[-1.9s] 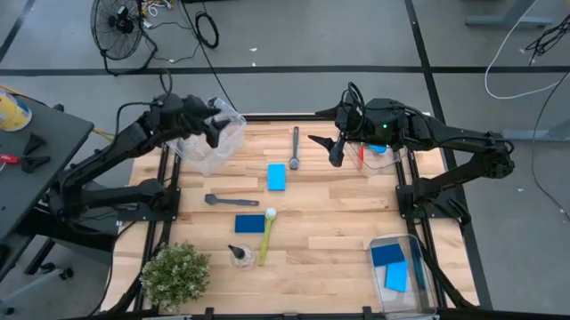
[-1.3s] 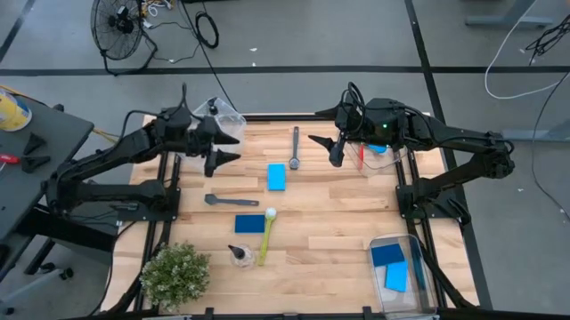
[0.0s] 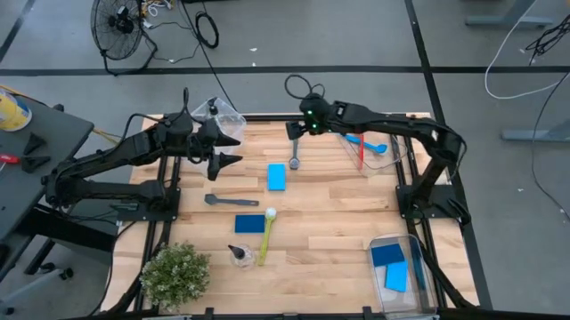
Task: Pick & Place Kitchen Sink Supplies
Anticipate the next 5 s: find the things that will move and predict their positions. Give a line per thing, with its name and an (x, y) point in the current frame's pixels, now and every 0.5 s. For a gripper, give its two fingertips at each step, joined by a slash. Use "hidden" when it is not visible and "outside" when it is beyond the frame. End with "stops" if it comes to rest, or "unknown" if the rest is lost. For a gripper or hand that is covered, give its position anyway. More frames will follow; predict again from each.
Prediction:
grey measuring spoon: (295, 149) (295, 149) (295, 149) (295, 149) (295, 149) (295, 149) (296, 149) (297, 149) (299, 139) (319, 126) (350, 122)
robot's right gripper: (290, 128)/(305, 123) (289, 138)/(304, 135) (290, 145)/(304, 142) (289, 146)/(304, 143) (289, 147)/(303, 143) (290, 148)/(301, 145) (293, 148)/(297, 148) (294, 148)/(296, 148) (293, 140)/(295, 139) (316, 126)/(318, 125) (347, 122)/(350, 121)

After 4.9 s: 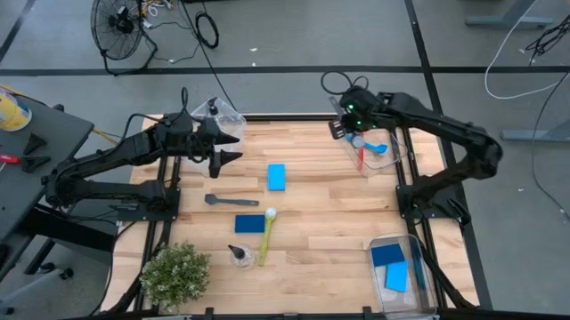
grey measuring spoon: (346, 123) (363, 118) (369, 132) (367, 138) (364, 144) (362, 147) stops
robot's right gripper: (343, 123)/(346, 122) (361, 119)/(364, 117) (365, 136)/(368, 134) (363, 141)/(365, 139) (358, 144)/(360, 142) (358, 150)/(367, 143) (358, 141)/(371, 130) (355, 145)/(364, 135) (332, 157)/(336, 147) (317, 164)/(319, 153) (315, 164)/(317, 153)

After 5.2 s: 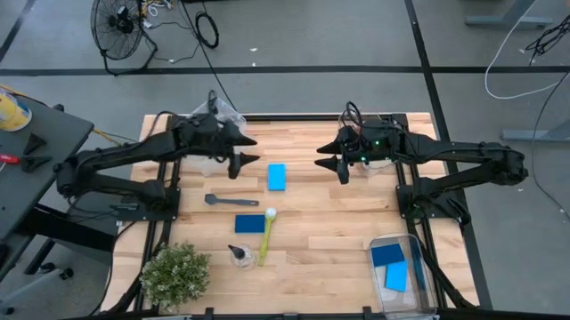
light blue sponge: (276, 177) (276, 177) (276, 177) (276, 177) (276, 177) (277, 178) (278, 177) (280, 168) (282, 159) (285, 129) (287, 112)
robot's left gripper: (257, 144)/(260, 158) (270, 158)/(271, 172) (273, 161)/(275, 173) (273, 162)/(276, 174) (273, 165)/(276, 175) (274, 168)/(275, 172) (274, 170)/(274, 171) (276, 168)/(276, 168) (278, 147)/(279, 147) (285, 105)/(285, 105) (281, 99)/(281, 99)
robot's right gripper: (315, 162)/(317, 152) (315, 163)/(317, 152) (315, 163)/(317, 153) (315, 164)/(318, 153) (316, 163)/(318, 152) (316, 163)/(318, 152) (315, 162)/(318, 152) (315, 162)/(318, 151) (314, 158)/(318, 147) (315, 139)/(321, 130) (316, 128)/(325, 119)

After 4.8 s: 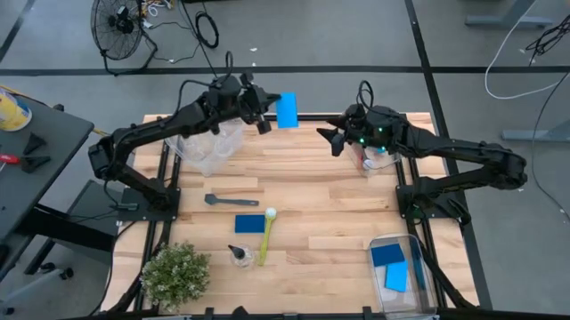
light blue sponge: (287, 110) (288, 115) (288, 126) (291, 135) (291, 136) (289, 135) (289, 136) (289, 137) stops
robot's left gripper: (280, 97)/(280, 97) (282, 101)/(282, 102) (284, 112)/(284, 112) (288, 121)/(288, 122) (288, 122)/(288, 122) (286, 121)/(286, 121) (286, 122)/(286, 122) (285, 123)/(285, 123) stops
robot's right gripper: (317, 130)/(325, 121) (308, 135)/(317, 127) (307, 131)/(314, 128) (302, 131)/(310, 129) (292, 136)/(299, 134) (290, 136)/(298, 134) (290, 136)/(297, 135) (287, 137)/(295, 136) (285, 137)/(292, 137) stops

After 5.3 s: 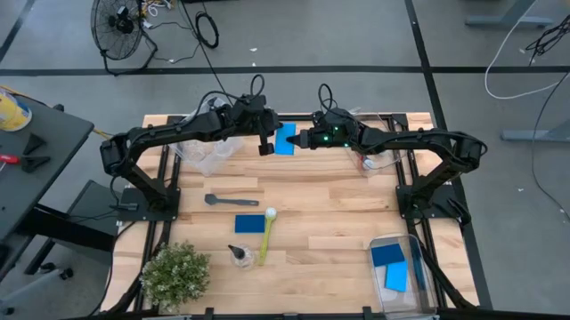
light blue sponge: (285, 139) (285, 139) (285, 140) (284, 144) (292, 148) (319, 181) (349, 214) (375, 242) (395, 268) (403, 277) (396, 270)
robot's left gripper: (282, 125)/(282, 126) (282, 125)/(282, 126) (282, 125)/(283, 129) (281, 116)/(284, 129) (272, 105)/(276, 117) stops
robot's right gripper: (287, 139)/(288, 139) (287, 139)/(288, 139) (287, 140)/(288, 140) (287, 142)/(287, 142) (293, 146)/(293, 146) (321, 180)/(321, 180) (353, 215)/(352, 215) (376, 241)/(376, 240) (396, 264)/(396, 263) (405, 274)/(404, 273) (404, 277)/(402, 269)

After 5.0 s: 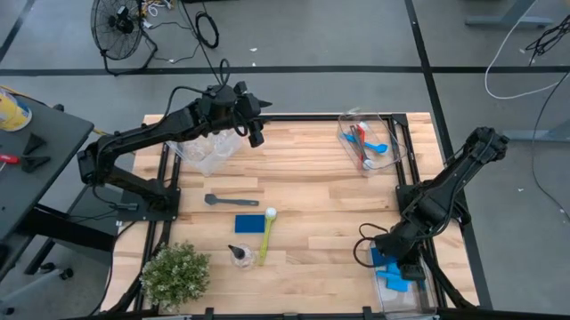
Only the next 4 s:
robot's left gripper: (272, 105)/(275, 116) (272, 105)/(275, 116) (273, 108)/(277, 119) (273, 111)/(276, 123) (274, 118)/(277, 129) (263, 158)/(263, 169) (243, 174)/(243, 185) (232, 198)/(230, 207) (224, 197)/(223, 207)
robot's right gripper: (404, 277)/(402, 269) (404, 278)/(402, 269) (394, 271)/(394, 265) (376, 256)/(375, 251) (345, 222)/(343, 216) (321, 189)/(321, 183) (320, 184)/(320, 173) (320, 182)/(320, 171) (320, 177)/(320, 166)

